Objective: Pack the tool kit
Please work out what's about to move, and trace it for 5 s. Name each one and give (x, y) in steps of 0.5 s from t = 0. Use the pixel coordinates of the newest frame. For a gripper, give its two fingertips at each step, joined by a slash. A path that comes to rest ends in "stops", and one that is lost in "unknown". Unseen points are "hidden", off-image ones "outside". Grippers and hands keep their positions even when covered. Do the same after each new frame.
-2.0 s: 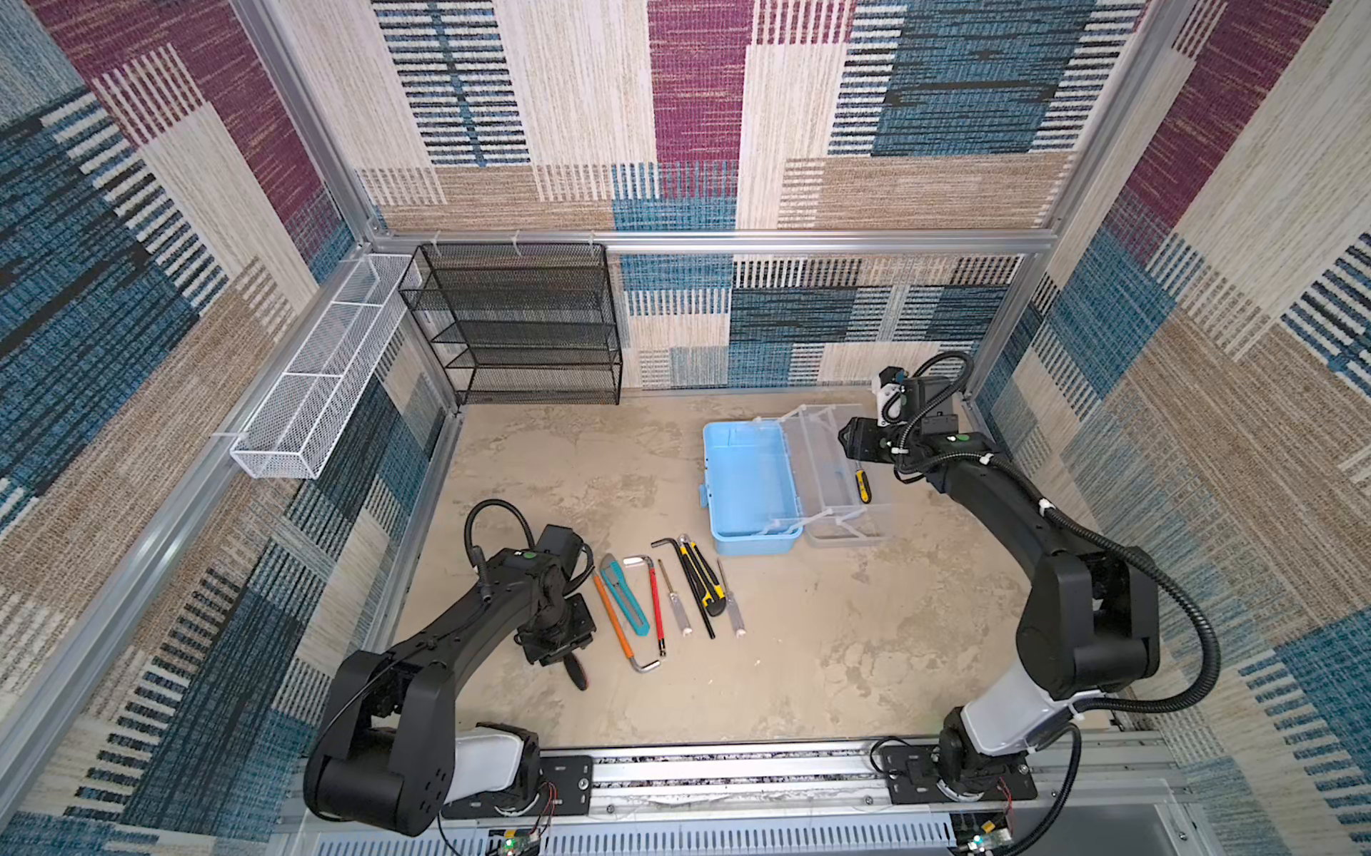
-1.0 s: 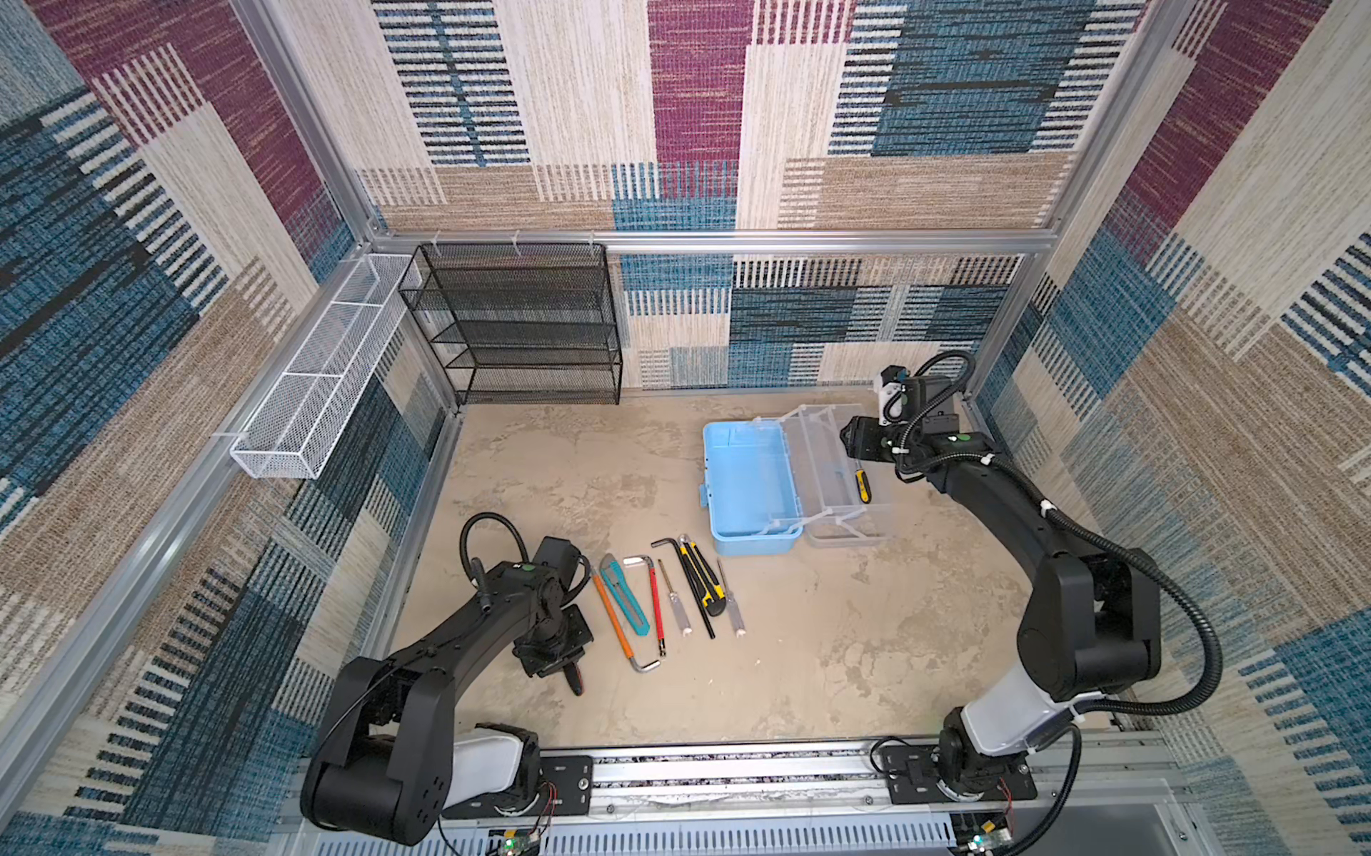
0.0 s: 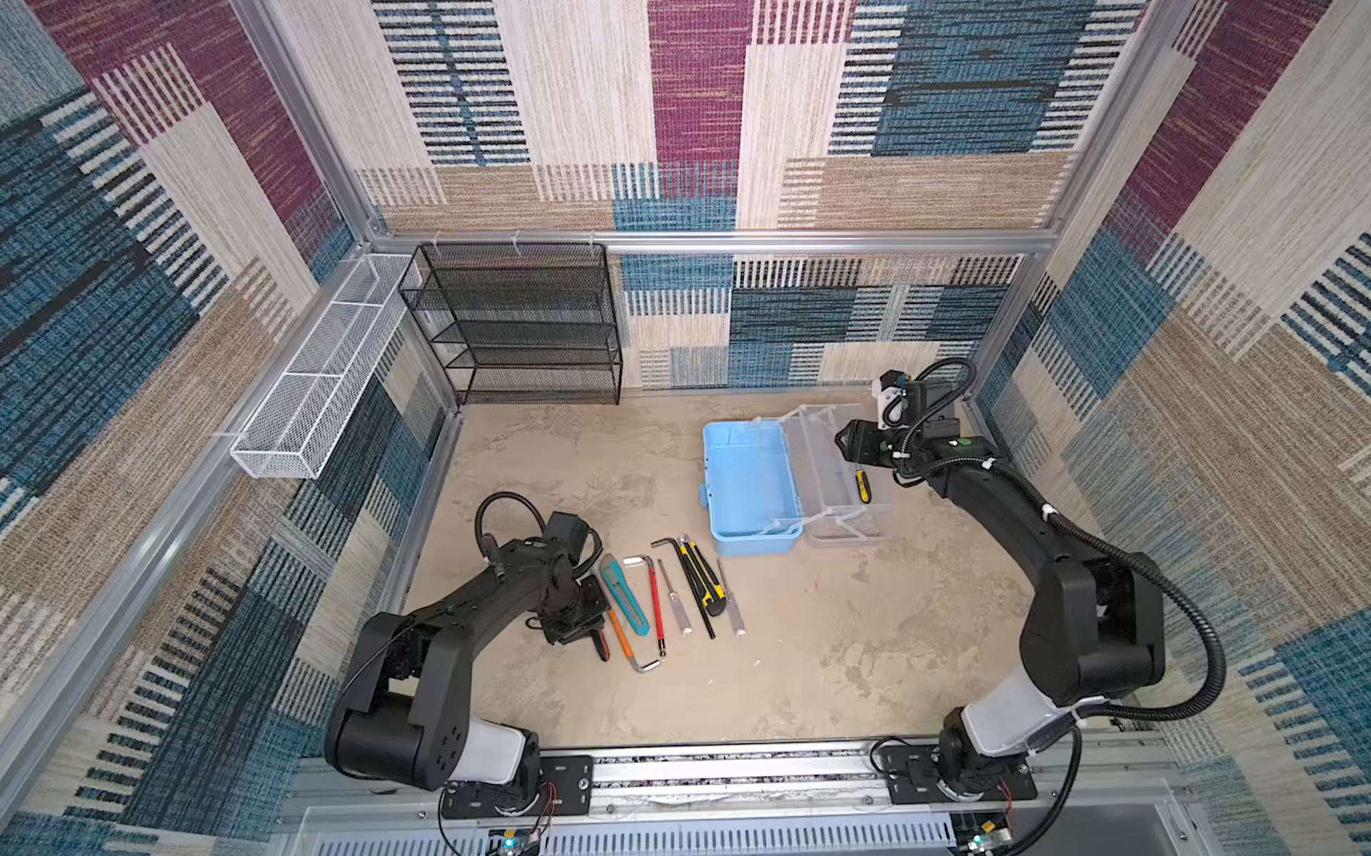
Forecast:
black-handled ratchet wrench: (587, 621) (587, 614) (587, 618) (588, 614) (585, 611) (591, 593) (631, 549) (679, 506) (709, 478) (716, 473) (734, 458)
robot's left gripper: (592, 633)/(601, 627) (582, 629)/(599, 620) (583, 627)/(595, 620) (586, 626)/(587, 626) (585, 621)/(590, 619) (592, 596)/(595, 594) (610, 559)/(613, 557) (680, 499)/(683, 498) (711, 475)/(714, 474) stops
robot's right gripper: (837, 437)/(865, 441) (836, 439)/(864, 443) (837, 435)/(865, 440) (837, 433)/(865, 438) (838, 435)/(866, 440) (837, 434)/(864, 438) (817, 436)/(842, 439) (742, 483)/(760, 480) (709, 496)/(728, 492) stops

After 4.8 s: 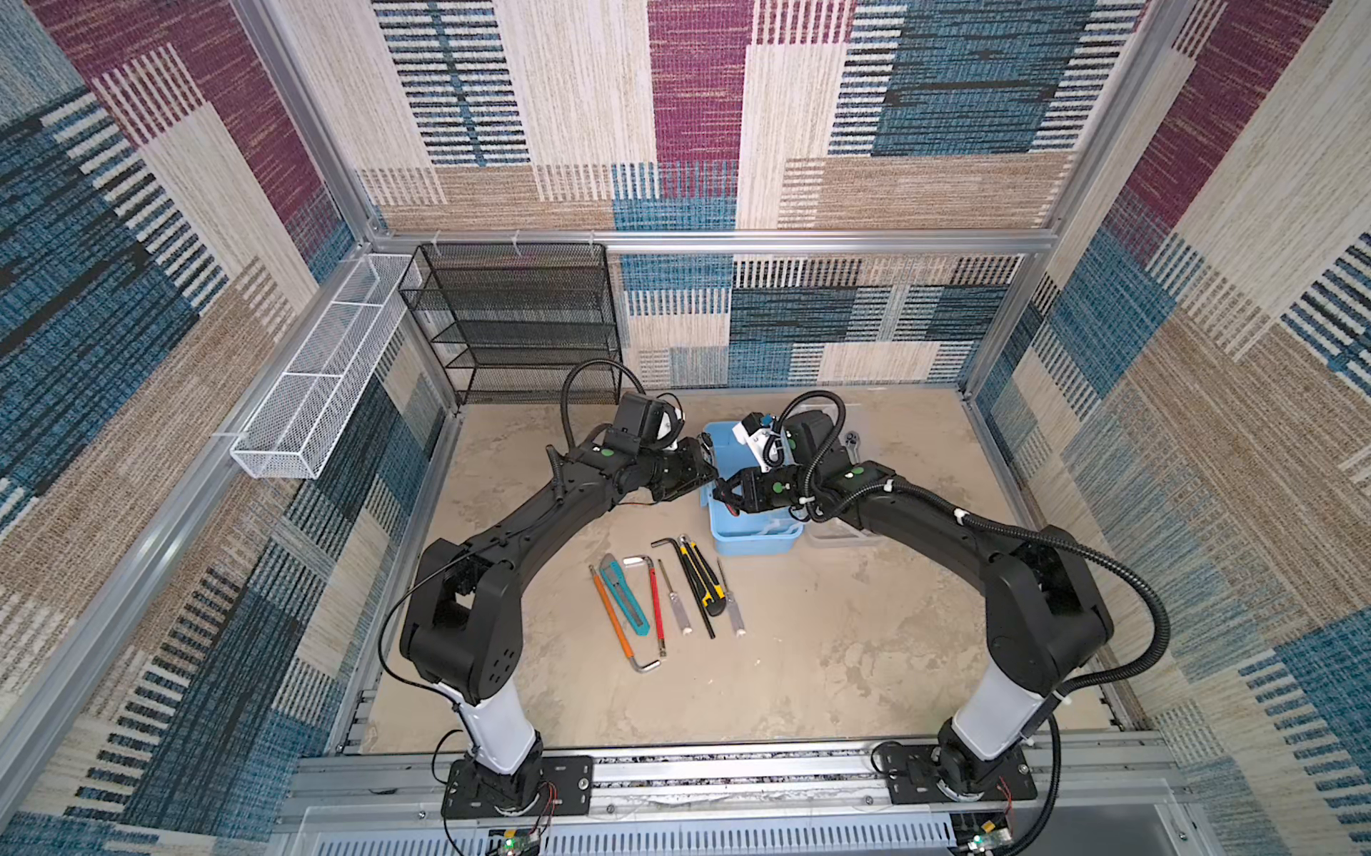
black-handled ratchet wrench: (716, 471) (761, 439) (827, 430) (872, 442) (876, 450) (871, 464) (870, 467) hidden (870, 467) stops
robot's left gripper: (716, 475)/(718, 474) (695, 477)/(730, 459) (666, 499)/(707, 482) (651, 519)/(693, 502) (647, 527)/(689, 510) (647, 527)/(689, 510) (644, 538)/(685, 521) (635, 549)/(676, 533) (626, 568)/(668, 554) (623, 581)/(666, 568) (623, 582)/(665, 570)
robot's right gripper: (714, 494)/(720, 493) (730, 467)/(738, 466) (831, 444)/(842, 445) (862, 462)/(874, 463) (869, 472)/(880, 473) (866, 471)/(888, 472) (863, 450)/(896, 452) (806, 473)/(839, 475) (748, 580)/(779, 582) (735, 615)/(761, 616) (716, 617)/(740, 617)

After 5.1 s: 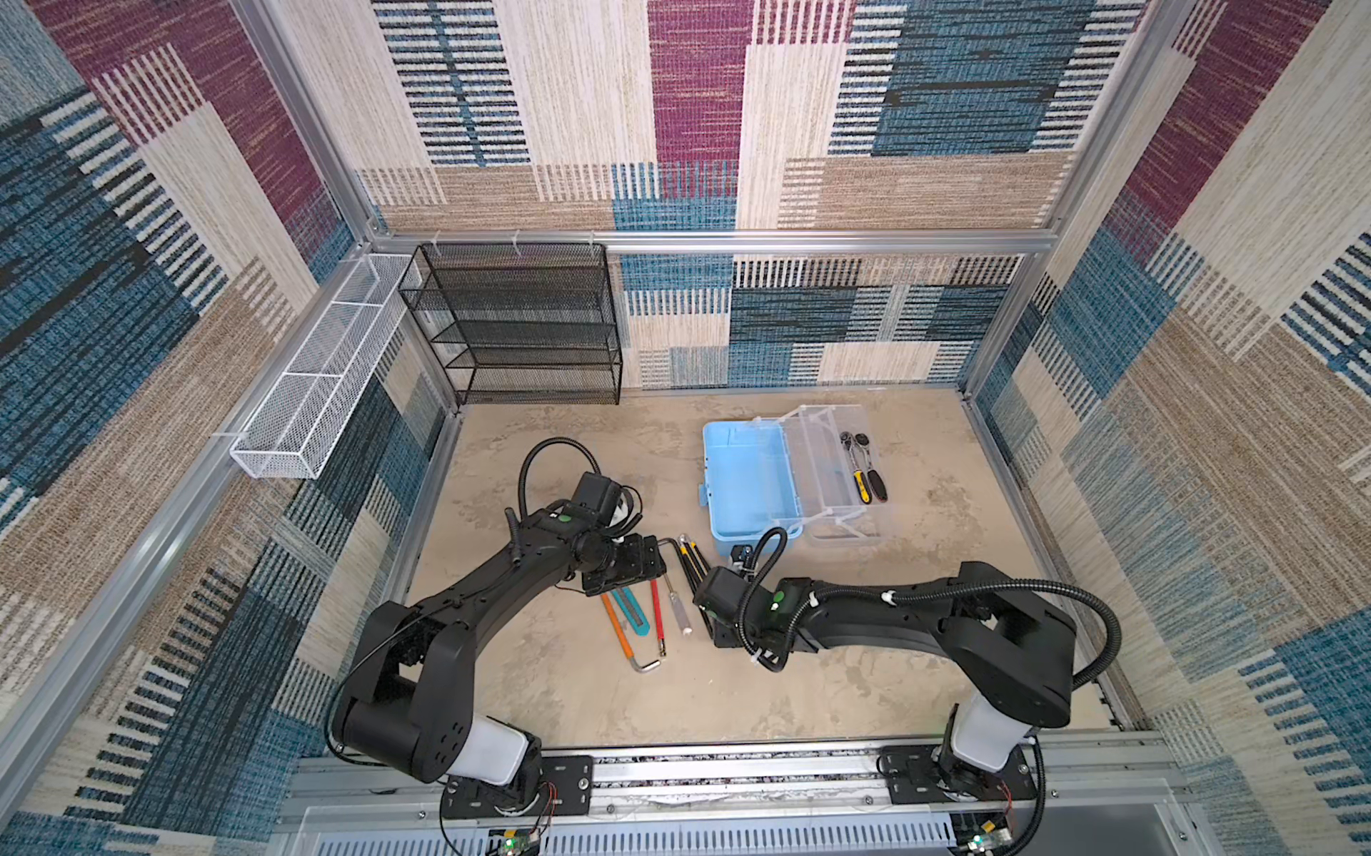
robot's left gripper: (622, 582)/(665, 570) (622, 582)/(665, 570) (622, 580)/(665, 568) (622, 576)/(665, 565) (627, 580)/(671, 571) (630, 600)/(673, 590) (639, 598)/(672, 590) (663, 599)/(682, 593) (675, 607)/(690, 603) (674, 619)/(685, 617) (673, 620)/(681, 618)
robot's right gripper: (721, 622)/(743, 621) (726, 611)/(746, 610) (748, 617)/(756, 616) (778, 579)/(787, 580) (838, 488)/(847, 488) (835, 463)/(843, 462) (822, 467)/(836, 465) (820, 454)/(849, 453) (824, 456)/(855, 455) (833, 467)/(865, 464) (832, 467)/(864, 464)

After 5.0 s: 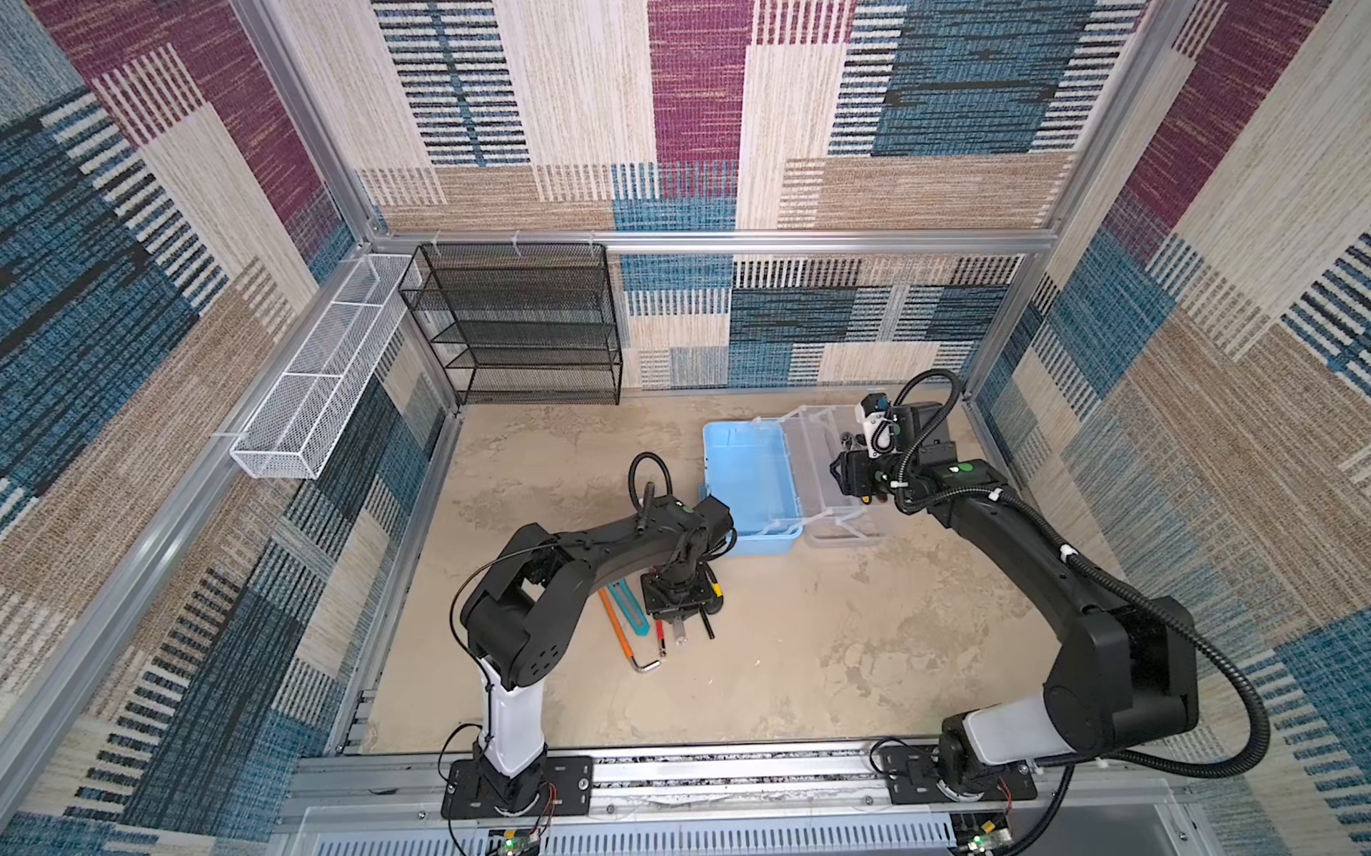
clear-handled screwdriver: (675, 603) (685, 578) (756, 479) hidden hidden hidden hidden hidden hidden hidden hidden
robot's left gripper: (673, 620)/(681, 618) (684, 587)/(693, 585) (762, 487)/(770, 485) (824, 471)/(832, 469) (831, 483)/(839, 480) (824, 479)/(847, 472) (799, 475)/(837, 466) (749, 492)/(796, 488) (675, 557)/(722, 549) (623, 602)/(662, 588) (616, 609)/(643, 597)
robot's right gripper: (832, 467)/(864, 464) (831, 464)/(862, 460) (845, 458)/(876, 457) (859, 461)/(891, 463) (861, 461)/(893, 463) (861, 462)/(893, 464) (857, 469)/(888, 471) (824, 491)/(854, 490) (799, 526)/(832, 523) stops

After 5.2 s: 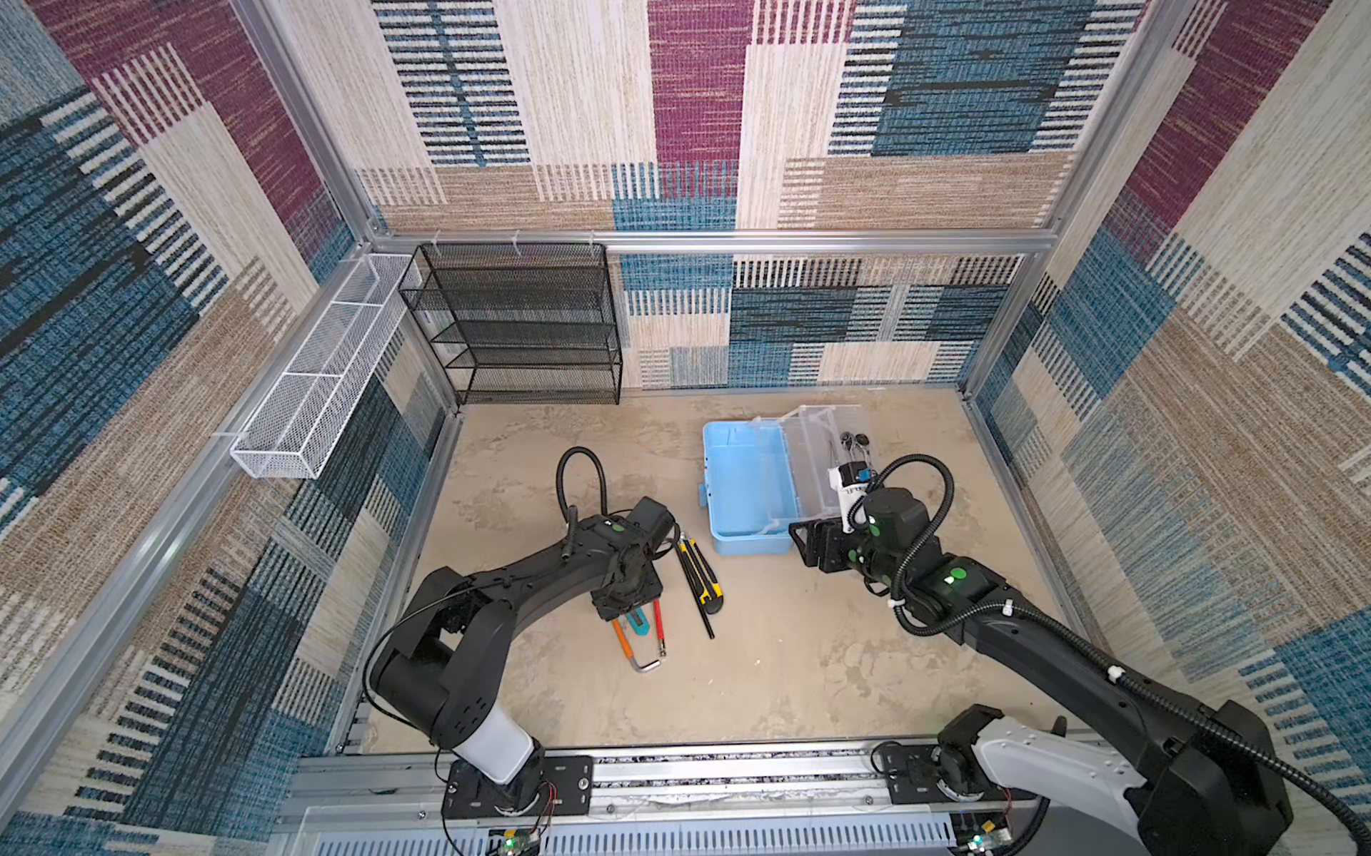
teal utility knife: (623, 595) (628, 593) (628, 595) (630, 592) (636, 583) (656, 554) (719, 493) (760, 480) (795, 469) stops
robot's left gripper: (617, 608)/(642, 596) (620, 607)/(640, 598) (623, 610)/(639, 603) (624, 610)/(640, 603) (628, 602)/(644, 595) (652, 565)/(668, 558) (722, 496)/(739, 493) (775, 488)/(791, 485) (795, 485)/(809, 482) (792, 490)/(806, 485) (787, 485)/(814, 474)
robot's right gripper: (790, 528)/(825, 524) (789, 525)/(826, 521) (787, 520)/(825, 516) (788, 520)/(826, 516) (788, 516)/(827, 511) (808, 502)/(847, 499) (820, 495)/(859, 494) (828, 498)/(868, 498) stops

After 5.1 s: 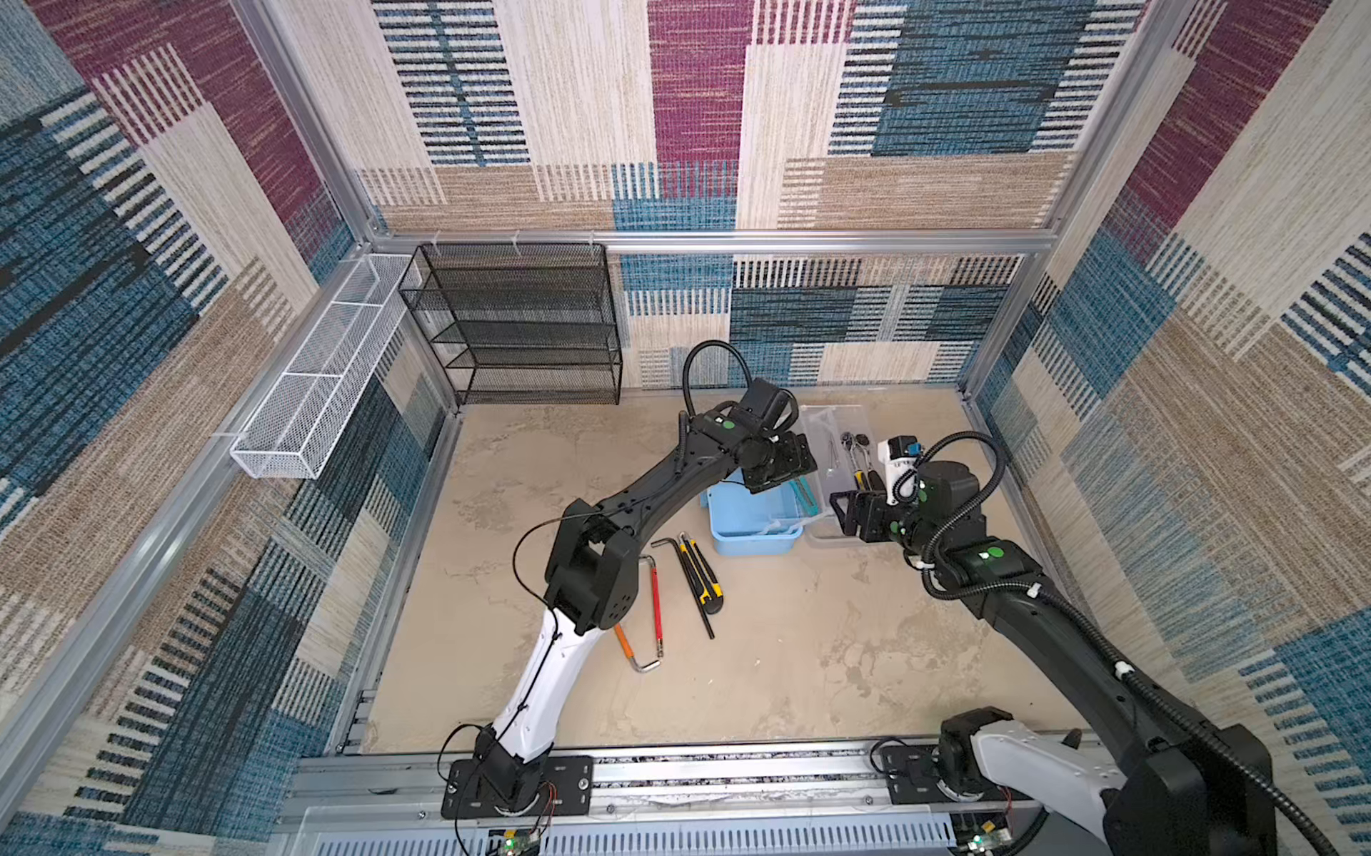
yellow and black hand tool: (705, 578) (705, 578) (705, 578) (705, 578) (705, 578) (705, 578) (706, 579) (707, 580) (722, 557) (748, 518) (773, 479)
robot's left gripper: (782, 481)/(817, 467) (740, 486)/(786, 473) (673, 534)/(722, 520) (623, 580)/(671, 559) (600, 602)/(648, 577) (592, 610)/(640, 584) (591, 609)/(639, 583) (591, 609)/(639, 583) (596, 600)/(644, 575) (599, 594)/(647, 570) (610, 583)/(659, 563)
robot's right gripper: (832, 497)/(871, 497) (798, 512)/(834, 506) (752, 546)/(787, 534) (719, 588)/(751, 570) (698, 588)/(727, 572) (696, 586)/(720, 574) (693, 584)/(719, 570) (696, 579)/(713, 569) (699, 574)/(714, 566) (722, 514)/(739, 510) (765, 481)/(782, 479)

